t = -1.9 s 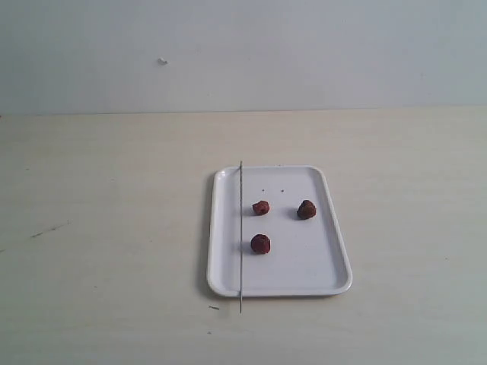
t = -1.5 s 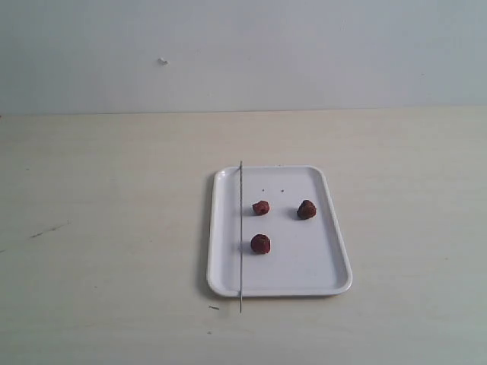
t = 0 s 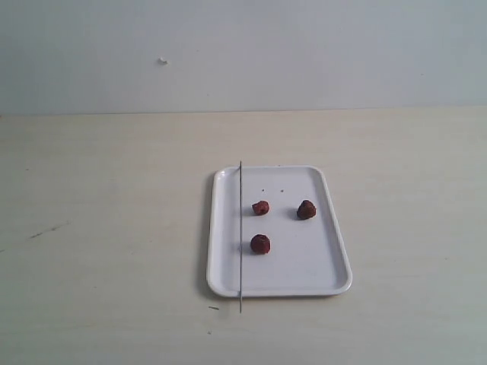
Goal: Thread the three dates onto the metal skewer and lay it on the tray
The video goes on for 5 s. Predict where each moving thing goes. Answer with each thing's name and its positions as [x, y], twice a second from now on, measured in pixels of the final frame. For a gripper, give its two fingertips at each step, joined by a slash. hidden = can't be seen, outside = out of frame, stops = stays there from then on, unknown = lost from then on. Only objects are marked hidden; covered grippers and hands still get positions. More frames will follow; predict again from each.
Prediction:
thin metal skewer: [240, 236] [240, 236] [240, 236] [240, 236] [240, 236] [240, 236] [240, 236] [240, 236] [242, 235] [245, 233] [250, 171]
robot's left gripper: outside [18, 99]/[19, 99] [210, 234]/[236, 240] [229, 253]/[256, 255] [232, 261]/[259, 261] [235, 255]/[262, 254] [235, 255]/[262, 254] [236, 260]/[262, 259] [234, 267]/[255, 267] [244, 266]/[246, 266] [252, 207]/[254, 207]

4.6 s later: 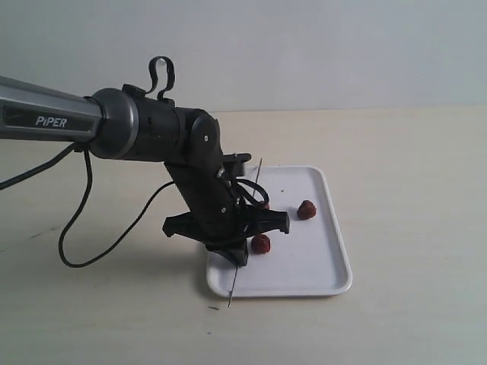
thin metal skewer: [245, 233] [233, 167] [159, 152] [142, 169] [155, 191] [155, 200] [146, 192] [142, 201] [127, 197] [98, 189] [72, 181]
robot's left gripper: [246, 264]/[248, 264] [241, 190]/[243, 190] [142, 182]/[144, 183] [112, 206]/[114, 208] [120, 239]/[121, 241] [103, 226]/[104, 228] [99, 218]/[99, 220] [100, 226]/[100, 228] [76, 221]/[76, 223] [60, 217]/[60, 218] [26, 217]/[27, 218]
robot's right gripper: outside outside outside outside outside outside outside outside [370, 143]/[375, 140] [303, 167]/[309, 164] [259, 186]/[265, 184]

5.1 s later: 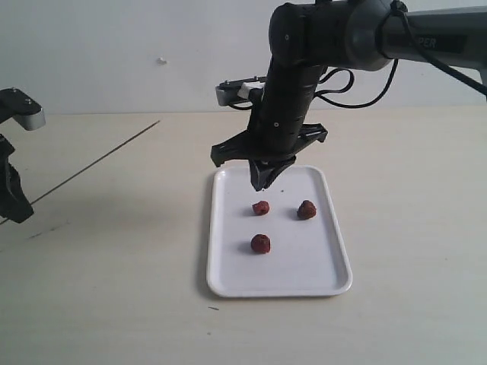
thin metal skewer: [68, 180] [84, 173] [84, 173] [84, 173] [85, 172] [85, 171] [86, 170] [106, 171] [137, 174] [169, 177] [194, 182]
small red date: [261, 208] [261, 208] [261, 208] [261, 208] [261, 208] [263, 208] [262, 191] [268, 166] [279, 138] [289, 110] [287, 101]
robot's left gripper: [27, 217]/[28, 218] [42, 213]/[43, 214] [43, 213]/[44, 214] [43, 213]/[44, 214] [44, 212]/[45, 213] [45, 211]/[46, 212] [46, 210]/[46, 212] [49, 206]/[49, 207] [92, 195]/[93, 195] [150, 213]/[151, 214] [187, 231]/[188, 231]
robot's right gripper: [254, 188]/[261, 186] [244, 192]/[272, 185] [248, 206]/[276, 199] [243, 212]/[272, 207] [246, 215]/[273, 209] [251, 216]/[271, 212] [252, 212]/[270, 209] [266, 167]/[284, 166] [285, 130]/[303, 132] [284, 108]/[301, 111] [280, 103]/[295, 107]

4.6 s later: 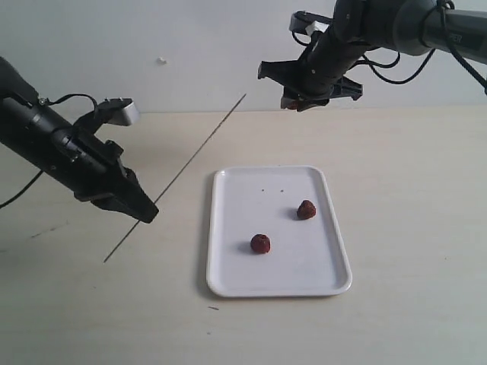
thin metal skewer: [175, 178] [199, 183] [223, 188] [223, 184] [228, 176] [232, 168] [234, 171] [233, 171] [235, 168] [238, 164] [241, 159]
small red date: [291, 104] [286, 101] [280, 97] [279, 84] [279, 78] [277, 78] stops
robot's left gripper: [155, 219]/[156, 219] [193, 231]/[194, 231] [211, 227]/[212, 227] [213, 222]/[214, 223] [219, 215]/[220, 215] [224, 208]/[225, 208] [227, 208]/[228, 208] [226, 211]/[227, 211] [226, 211]/[227, 211] [230, 209]/[231, 209] [236, 197]/[237, 197]
robot's right gripper: [282, 105]/[299, 108] [280, 103]/[295, 107] [272, 96]/[287, 102] [269, 83]/[284, 90] [269, 76]/[285, 83] [268, 76]/[283, 84] stops

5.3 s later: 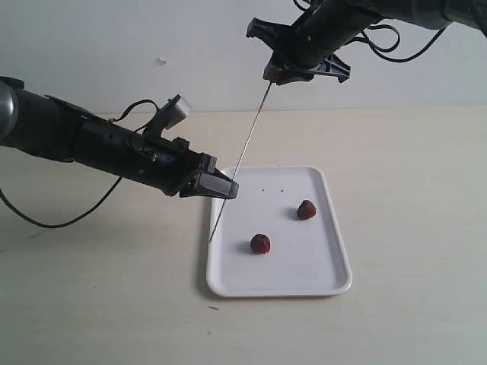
thin metal skewer: [243, 155] [246, 132] [249, 109] [252, 97] [247, 103] [216, 113] [188, 121] [169, 126] stops
small red date: [274, 77] [266, 75] hidden hidden [267, 71] [241, 79] [220, 87] [205, 93] [205, 96] stops
robot's left gripper: [239, 191]/[240, 191] [245, 167]/[246, 167] [246, 144]/[247, 144] [243, 134]/[243, 133] [234, 139]/[235, 139] [205, 148]/[205, 148] [151, 156]/[152, 156] [150, 157]/[151, 158] stops
robot's right gripper: [265, 77]/[278, 83] [255, 75]/[268, 82] [251, 75]/[264, 81] [250, 77]/[264, 83] [273, 61]/[312, 65] [300, 54]/[342, 51] [320, 177]/[353, 162] [297, 197]/[304, 163] [307, 213]/[306, 180] [304, 216]/[301, 184] [308, 228]/[305, 198]

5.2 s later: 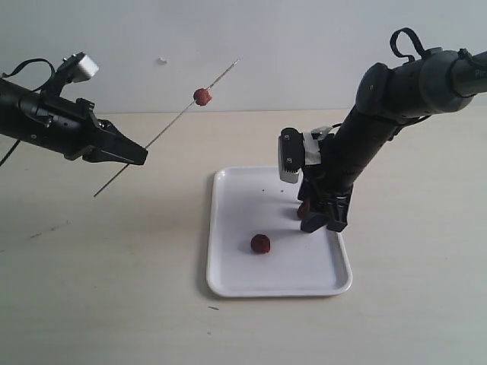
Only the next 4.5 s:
thin metal skewer: [167, 128] [167, 128] [167, 126] [167, 125] [174, 128] [198, 152] [206, 157] [205, 155] [210, 146] [210, 146]
small red date: [202, 97] [202, 97] [202, 95] [202, 93] [212, 95] [239, 118] [245, 122] [242, 122] [246, 113] [246, 113]
dark red date: [306, 210] [306, 210] hidden hidden hidden [281, 94] [288, 82] [298, 69] stops
robot's left gripper: [147, 159]/[148, 159] [147, 159]/[148, 160] [147, 159]/[148, 160] [148, 156]/[149, 157] [155, 160]/[155, 160] [170, 185]/[171, 185] [187, 193]/[188, 193] [188, 184]/[189, 185] [191, 180]/[192, 180] [191, 180]/[192, 180]
robot's right gripper: [305, 231]/[303, 202] [304, 229]/[302, 203] [305, 226]/[304, 206] [304, 221]/[304, 206] [280, 154]/[293, 150] [275, 97]/[288, 107] [278, 73]/[289, 85] [286, 61]/[296, 75] stops

